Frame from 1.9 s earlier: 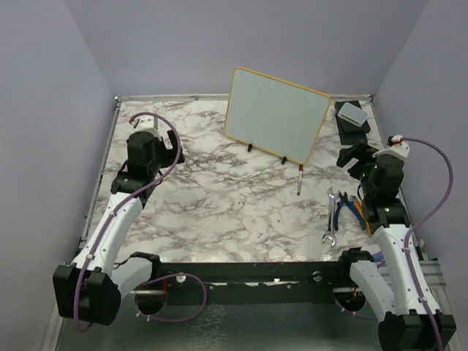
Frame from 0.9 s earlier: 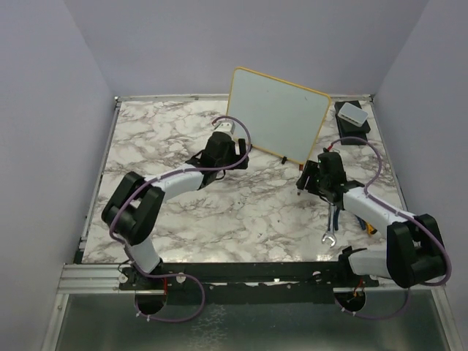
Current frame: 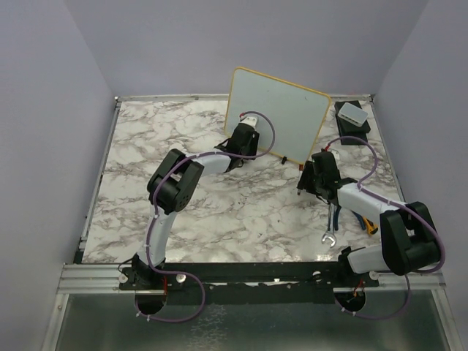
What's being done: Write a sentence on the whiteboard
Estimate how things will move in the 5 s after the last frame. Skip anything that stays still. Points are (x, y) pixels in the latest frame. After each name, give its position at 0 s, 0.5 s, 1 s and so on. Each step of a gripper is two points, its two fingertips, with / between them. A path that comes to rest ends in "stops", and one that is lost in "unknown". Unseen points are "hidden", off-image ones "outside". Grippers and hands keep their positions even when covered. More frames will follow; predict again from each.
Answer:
yellow-framed whiteboard: (276, 116) (276, 116) (266, 125) (255, 142) (252, 149) stops
white marker: (300, 181) (300, 181) (300, 181) (300, 181) (300, 181) (300, 181) hidden hidden hidden hidden (308, 166)
red marker cap: (301, 167) (301, 167) hidden (301, 167) (301, 167) hidden hidden hidden hidden hidden (308, 151)
robot's left gripper: (244, 148)/(253, 150) (248, 150)/(249, 151) (241, 162)/(242, 162) (235, 182)/(237, 182) (236, 190)/(238, 190) (232, 190)/(241, 189) (226, 180)/(250, 182) (220, 174)/(245, 177) (216, 169)/(240, 173) (217, 166)/(241, 174) (235, 157)/(256, 164)
robot's right gripper: (299, 183)/(313, 188) (299, 183)/(313, 187) (300, 181)/(315, 186) (301, 182)/(315, 187) (300, 182)/(314, 187) (300, 188)/(311, 191) (297, 191)/(307, 194) (304, 191)/(310, 193) (304, 190)/(307, 191) (308, 189)/(309, 189) (313, 184)/(313, 184)

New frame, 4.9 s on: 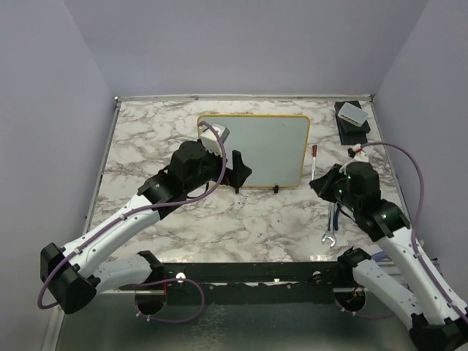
white marker: (313, 165) (287, 170) (277, 172) (273, 174) (267, 176) (248, 164) (235, 156) stops
red marker cap: (314, 151) (281, 152) (268, 154) (263, 157) (257, 160) (232, 151) (215, 146) stops
robot's left gripper: (228, 160)/(250, 170) (256, 153)/(270, 152) (262, 154)/(272, 152) (267, 155)/(269, 154) (261, 157)/(261, 157) (232, 143)/(232, 142) (218, 142)/(218, 141) stops
robot's right gripper: (313, 183)/(313, 183) (293, 188)/(293, 187) (285, 187)/(285, 187) (281, 189)/(282, 189) (276, 191)/(285, 180) (268, 181)/(275, 172) (246, 180)/(253, 173) (242, 174)/(249, 169) (240, 160)/(245, 156) (232, 155)/(236, 153) (231, 158)/(235, 157)

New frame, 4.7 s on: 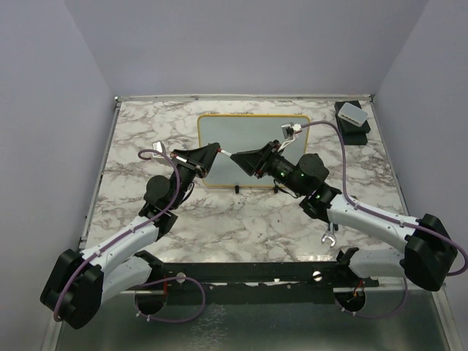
white marker: (235, 157) (235, 158) (235, 159) (237, 161) (240, 165) (243, 169) (244, 170) (244, 173) (245, 174) (246, 176) (251, 177)
red marker cap: (215, 148) (216, 149) (216, 149) (217, 151) (222, 155) (226, 159) (227, 159) (226, 162) (227, 164) (228, 166) (213, 156)
robot's left gripper: (217, 143)/(217, 143) (218, 144)/(217, 144) (217, 144)/(217, 144) (219, 146)/(219, 146) (224, 150)/(224, 150) (227, 153)/(227, 153) (227, 154)/(227, 154) (226, 157)/(226, 156) (226, 158)/(226, 157) (227, 160)/(227, 159) (185, 135)/(185, 134)
robot's right gripper: (231, 156)/(235, 154) (232, 158)/(235, 157) (232, 159)/(233, 158) (236, 161)/(236, 161) (241, 166)/(242, 166) (244, 169)/(245, 168) (246, 170)/(246, 170) (245, 172)/(246, 171) (245, 173)/(246, 173) (246, 175)/(247, 175) (254, 181)/(255, 181)

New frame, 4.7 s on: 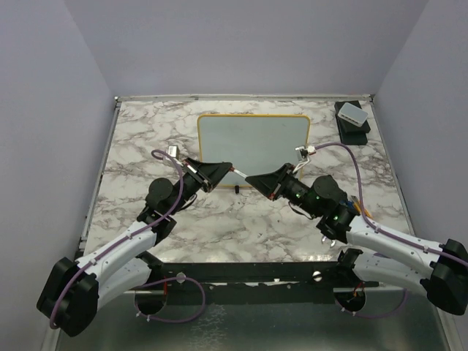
white marker: (247, 177) (253, 177) (260, 177) (269, 175) (265, 175) (265, 175) (261, 175) (251, 167) (236, 146) (232, 143) (230, 143)
red marker cap: (228, 167) (202, 149) (186, 138) hidden (192, 212) stops
robot's left gripper: (226, 160)/(226, 159) (182, 133)/(182, 133) (189, 148)/(190, 148) (187, 192)/(188, 192) (192, 210)/(194, 210) (186, 213)/(199, 210) (171, 174)/(192, 170) (171, 128)/(189, 126) (189, 124)/(200, 125) (193, 131)/(203, 132) (200, 138)/(205, 138)
robot's right gripper: (249, 177)/(249, 177) (254, 181)/(255, 181) (270, 176)/(271, 175) (271, 177)/(272, 176) (268, 177)/(269, 177) (268, 178)/(269, 177) (266, 179)/(267, 178) (252, 168)/(253, 167) (237, 148)/(238, 147) (232, 144)/(233, 144) (229, 144)/(231, 143)

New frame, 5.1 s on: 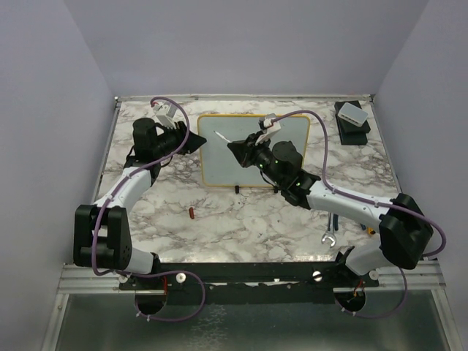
white marker: (230, 143) (228, 140) (228, 139) (225, 140) (222, 140) (226, 143) (223, 149) (222, 150) (226, 145) (228, 146) (230, 146)
robot's right gripper: (229, 144)/(231, 143) (228, 141)/(229, 141) (228, 139)/(229, 139) (224, 137)/(225, 137) (223, 141)/(225, 140) (228, 144)/(229, 144) (224, 149)/(225, 149) (222, 151)/(223, 151) (226, 145)/(227, 145) (228, 146)/(229, 145) (229, 149)/(230, 148)

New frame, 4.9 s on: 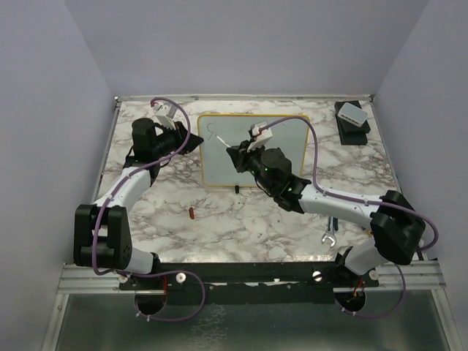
robot's right gripper: (229, 148)/(230, 148) (230, 145)/(231, 144) (231, 142)/(232, 142) (232, 146)/(233, 146) (232, 146)/(233, 145) (235, 142)/(237, 141) (236, 146)/(238, 146) (237, 151)/(238, 151) (230, 145)/(232, 144) stops

